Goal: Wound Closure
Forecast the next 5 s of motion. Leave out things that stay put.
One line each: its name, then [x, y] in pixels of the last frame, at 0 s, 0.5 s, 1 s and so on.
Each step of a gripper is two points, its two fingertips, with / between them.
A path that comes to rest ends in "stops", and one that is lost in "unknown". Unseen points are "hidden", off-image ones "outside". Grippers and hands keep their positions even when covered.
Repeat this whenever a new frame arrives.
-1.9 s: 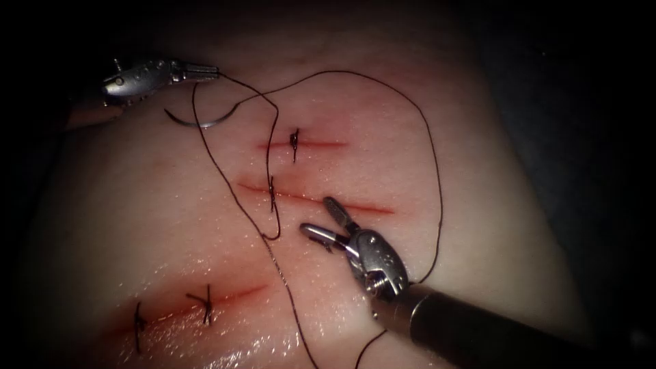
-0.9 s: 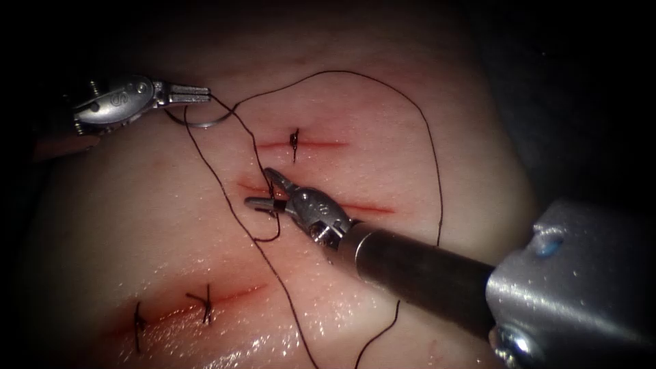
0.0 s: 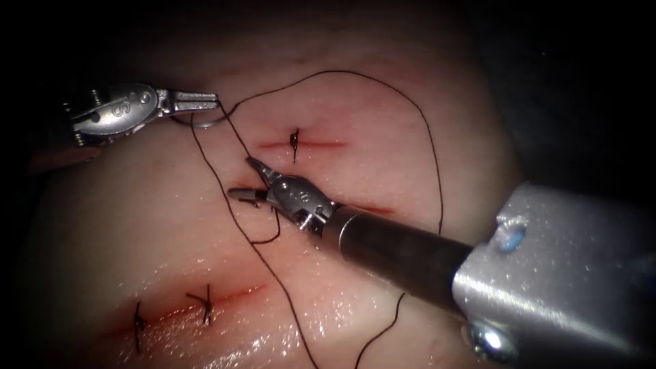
long black suture thread: [313, 211] [313, 212] [308, 213] [279, 215] [261, 215] stops
tiny black thread scrap: [249, 203] [242, 194] [254, 188] [314, 207] [349, 214] [347, 215] [346, 219] [350, 227] [357, 238] [358, 246] [350, 250]
left gripper: [217, 96]/[217, 106] [219, 101]/[219, 110] [202, 109]/[202, 118] [123, 128]/[124, 136] [72, 129]/[74, 139] [58, 129]/[68, 145] [48, 157]/[70, 187] [95, 189]/[119, 230] [179, 209]/[200, 257] [238, 220]/[256, 269] [258, 223]/[270, 255]
right gripper: [248, 158]/[229, 193] [238, 157]/[224, 182] [247, 158]/[238, 170] [312, 156]/[291, 194] [342, 164]/[326, 205] [340, 165]/[324, 206] [338, 168]/[322, 209] [338, 178]/[326, 218] [340, 192]/[332, 230] [338, 203]/[333, 239] [328, 211]/[324, 244]

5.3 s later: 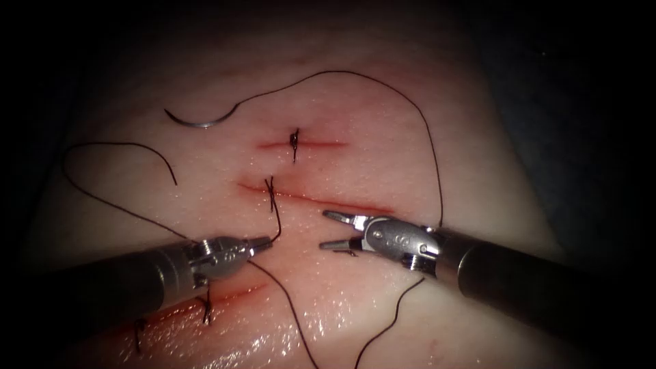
short black thread piece: [272, 238] [268, 234] [266, 234] [266, 234] [266, 234] [260, 228] [253, 223] [246, 217] [246, 219] [222, 230] [197, 242]
tiny black thread scrap: [345, 252] [329, 262] [309, 249] [317, 253] [319, 254] [305, 248] [291, 242] [277, 236] [256, 225] [274, 237] [291, 248]
left gripper: [270, 239]/[272, 245] [254, 228]/[255, 234] [249, 219]/[250, 225] [252, 211]/[268, 264] [251, 220]/[259, 256] [250, 218]/[256, 244] [248, 216]/[252, 232] [247, 213]/[248, 219] [252, 215]/[253, 221] [225, 228]/[227, 234] [198, 241]/[200, 247]
right gripper: [323, 212]/[320, 246] [302, 223]/[304, 258] [283, 206]/[284, 247] [291, 209]/[291, 250] [293, 210]/[293, 252] [280, 204]/[280, 245] [267, 197]/[266, 238] [254, 191]/[252, 231] [233, 182]/[233, 222] [251, 192]/[249, 232] [269, 202]/[265, 242]

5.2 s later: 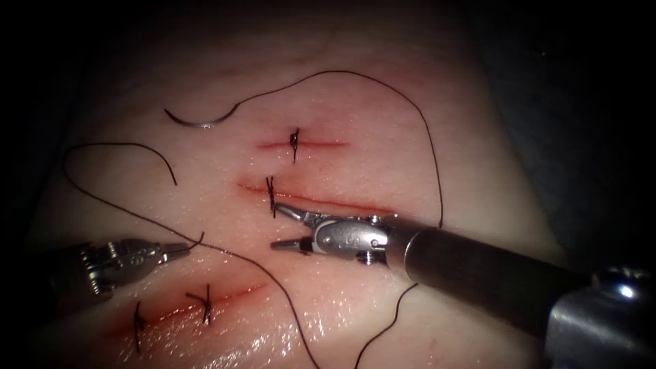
short black thread piece: [188, 246] [159, 257] [131, 268] [126, 268] [126, 264] [127, 261] stops
tiny black thread scrap: [298, 252] [312, 249] [325, 246] [332, 248] [338, 252] [343, 255] [347, 257] [344, 250] stops
left gripper: [188, 246]/[190, 252] [148, 242]/[158, 273] [107, 238]/[127, 293] [116, 215]/[138, 271] [138, 187]/[158, 238] [159, 159]/[179, 205] [146, 141]/[167, 183] [149, 142]/[168, 184] [169, 121]/[187, 159] [186, 109]/[200, 139] [192, 118]/[202, 139]
right gripper: [276, 206]/[272, 246] [290, 203]/[286, 243] [305, 200]/[300, 239] [313, 203]/[307, 241] [320, 207]/[313, 244] [328, 212]/[320, 246] [385, 235]/[373, 268] [449, 231]/[434, 266] [476, 223]/[460, 262] [483, 221]/[465, 263] [470, 228]/[452, 271]

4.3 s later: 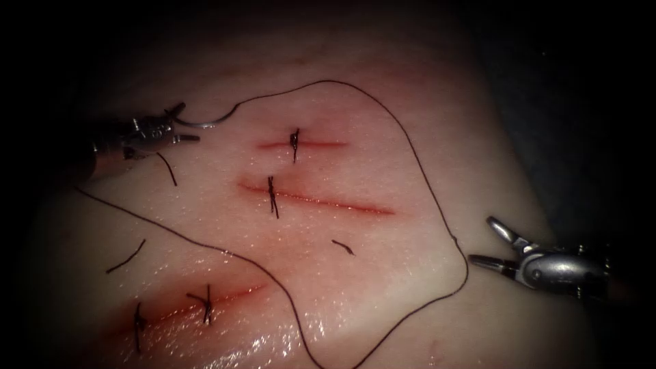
curved suture needle: [201, 121] [204, 123] [208, 126] [211, 128] [280, 156] [309, 181] [317, 186] [318, 189] [327, 194] [344, 201] [346, 203]
long black suture thread: [266, 220] [266, 219] [266, 218] [266, 217] [283, 229] [292, 239] [295, 242] [296, 242] [295, 237] [290, 225] [285, 221]
left gripper: [183, 105]/[200, 138] [190, 114]/[201, 139] [196, 124]/[203, 140] [202, 134]/[204, 140] [267, 162]/[272, 171] [294, 186]/[299, 195] [301, 190]/[307, 198] [303, 193]/[310, 201] [297, 192]/[315, 222] [298, 189]/[325, 247] [321, 187]/[331, 234]
right gripper: [488, 218]/[470, 259] [475, 225]/[457, 268] [463, 232]/[445, 276] [450, 239]/[432, 285] [388, 181]/[362, 219] [352, 157]/[323, 187] [330, 171]/[302, 192] [324, 168]/[310, 179] [330, 166]/[323, 173] [342, 164]/[339, 173] [340, 166]/[337, 176]

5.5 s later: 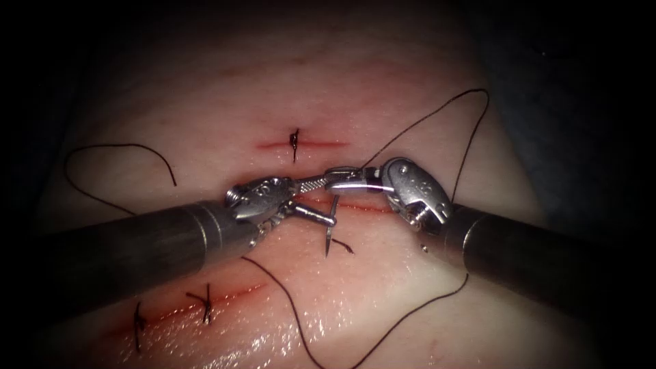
curved suture needle: [335, 206] [329, 206] [323, 206] [318, 206] [316, 208] [315, 206] [320, 197] [317, 180] [318, 166] [319, 167] [314, 178]
long black suture thread: [284, 224] [283, 225] [282, 226] [282, 227] [283, 228] [281, 227] [284, 225] [282, 234] [281, 239] [280, 241] [277, 245]
left gripper: [330, 179]/[335, 222] [330, 189]/[333, 219] [330, 198]/[331, 216] [330, 207]/[329, 214] [328, 210]/[327, 217] [323, 204]/[323, 223] [313, 189]/[317, 248] [312, 210]/[316, 246] [306, 227]/[311, 247] [309, 230]/[313, 254] [308, 233]/[313, 261]
right gripper: [330, 171]/[327, 183] [326, 163]/[323, 186] [323, 156]/[318, 189] [318, 149]/[312, 190] [307, 154]/[301, 189] [299, 174]/[297, 186] [307, 161]/[305, 172] [305, 150]/[303, 163] [305, 138]/[303, 152] [306, 141]/[304, 155] [302, 152]/[299, 164]

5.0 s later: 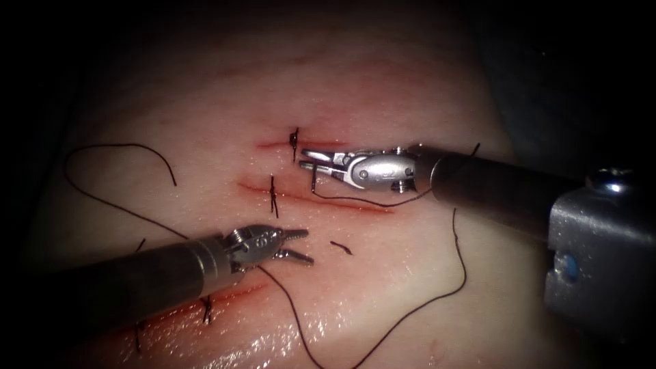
curved suture needle: [314, 178] [313, 190] [313, 202] [313, 206] [314, 206] [315, 209] [315, 215] stops
tiny black thread scrap: [341, 247] [342, 247] [342, 247] [344, 248] [346, 250] [347, 252] [347, 252] [346, 252] [347, 254] [348, 259] [346, 260]
left gripper: [308, 233]/[313, 261] [304, 234]/[310, 263] [301, 235]/[307, 265] [299, 231]/[305, 260] [299, 222]/[305, 251] [295, 221]/[301, 248] [288, 226]/[294, 254] [288, 228]/[295, 257] [292, 227]/[298, 256] [298, 225]/[305, 254] [300, 224]/[307, 252]
right gripper: [302, 152]/[299, 164] [302, 164]/[299, 176] [302, 176]/[298, 187] [302, 181]/[299, 191] [304, 180]/[300, 191] [304, 184]/[301, 195] [304, 190]/[302, 202] [304, 189]/[302, 201] [306, 190]/[302, 202] [309, 192]/[305, 204] [311, 192]/[308, 204]

